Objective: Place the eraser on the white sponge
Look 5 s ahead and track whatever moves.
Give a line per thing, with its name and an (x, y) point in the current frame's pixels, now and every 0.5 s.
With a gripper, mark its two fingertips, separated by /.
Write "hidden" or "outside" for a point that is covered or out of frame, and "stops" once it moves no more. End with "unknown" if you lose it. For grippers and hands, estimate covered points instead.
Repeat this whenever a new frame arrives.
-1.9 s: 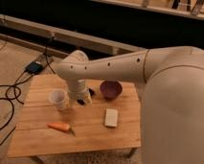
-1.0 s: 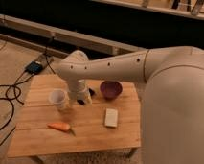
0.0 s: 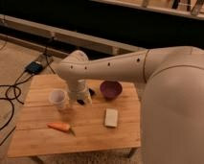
robot's right gripper: (71, 109)/(91, 107) (71, 109)/(91, 107) (73, 107)/(92, 104) (73, 101)/(90, 99) (75, 96)/(92, 97) (77, 94)/(92, 96) (77, 96)/(92, 97) (78, 96)/(93, 98) (79, 97)/(94, 99) (83, 98)/(91, 99) (85, 98)/(86, 98)

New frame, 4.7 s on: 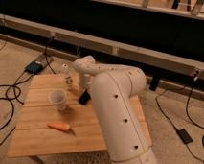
black eraser: (86, 97) (84, 96) (85, 97) (89, 98) (97, 102) (104, 107) (108, 111) (111, 114) (112, 115) stops
robot's right gripper: (85, 98)/(88, 98) (84, 99)/(85, 99) (85, 98)/(86, 98) (89, 99)/(90, 99) (98, 104)/(99, 103) (106, 108)/(107, 108) (108, 112)/(109, 112) (111, 115)/(112, 115) (111, 117)/(114, 116) (105, 119)/(120, 114) (102, 119)/(122, 113)

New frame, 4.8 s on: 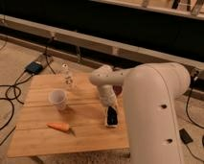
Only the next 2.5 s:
robot's right gripper: (102, 119)/(122, 113) (102, 118)/(122, 113) (101, 116)/(121, 111) (94, 109)/(114, 104) (94, 103)/(115, 99) (94, 104)/(115, 99)

